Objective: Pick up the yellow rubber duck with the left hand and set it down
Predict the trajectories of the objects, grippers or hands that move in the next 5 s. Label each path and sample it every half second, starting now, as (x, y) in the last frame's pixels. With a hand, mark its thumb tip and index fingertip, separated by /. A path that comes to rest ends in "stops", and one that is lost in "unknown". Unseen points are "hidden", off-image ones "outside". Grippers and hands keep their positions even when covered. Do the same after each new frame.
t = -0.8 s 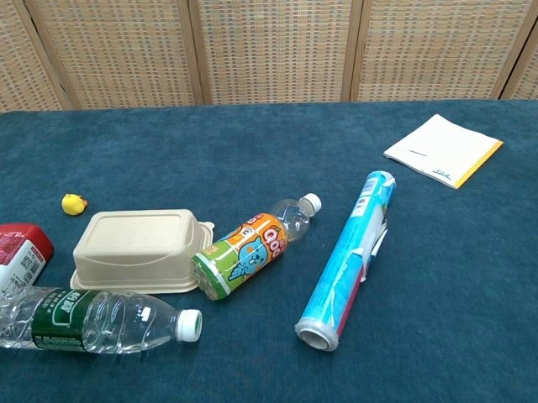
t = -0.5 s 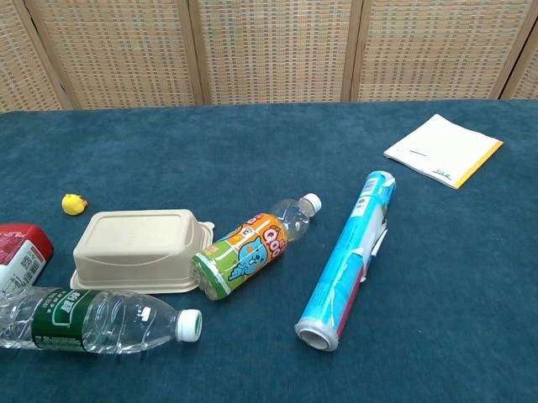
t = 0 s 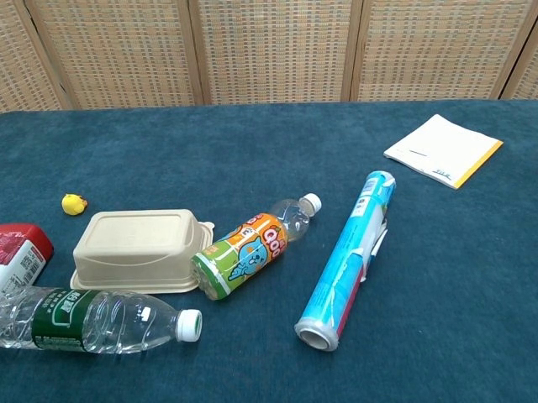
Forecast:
yellow rubber duck: (74, 204) (74, 204) (74, 204) (74, 204) (74, 204) (74, 204) (73, 205) (73, 204) (82, 191) (107, 165) (134, 165)
left robot hand: outside outside (0, 160)/(30, 128) (19, 177)/(49, 145) (45, 201)/(73, 171) (56, 213)/(82, 186) (61, 216)/(81, 194) (66, 213)/(80, 196) (76, 198)/(88, 183) (100, 173)/(116, 159) (126, 172)/(143, 159)

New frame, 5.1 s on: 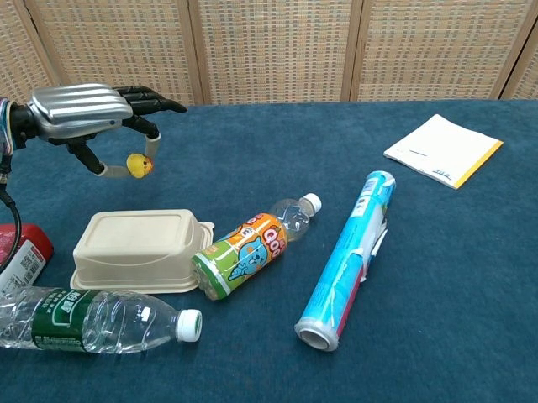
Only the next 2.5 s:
yellow rubber duck: (140, 165) (145, 193) (149, 198) (154, 203) (161, 207) (160, 208)
left robot hand: (131, 171)/(149, 159) (136, 199)/(155, 188) (140, 203)/(158, 193) (145, 208)/(163, 199) (148, 211)/(170, 201) (142, 183)/(178, 151)

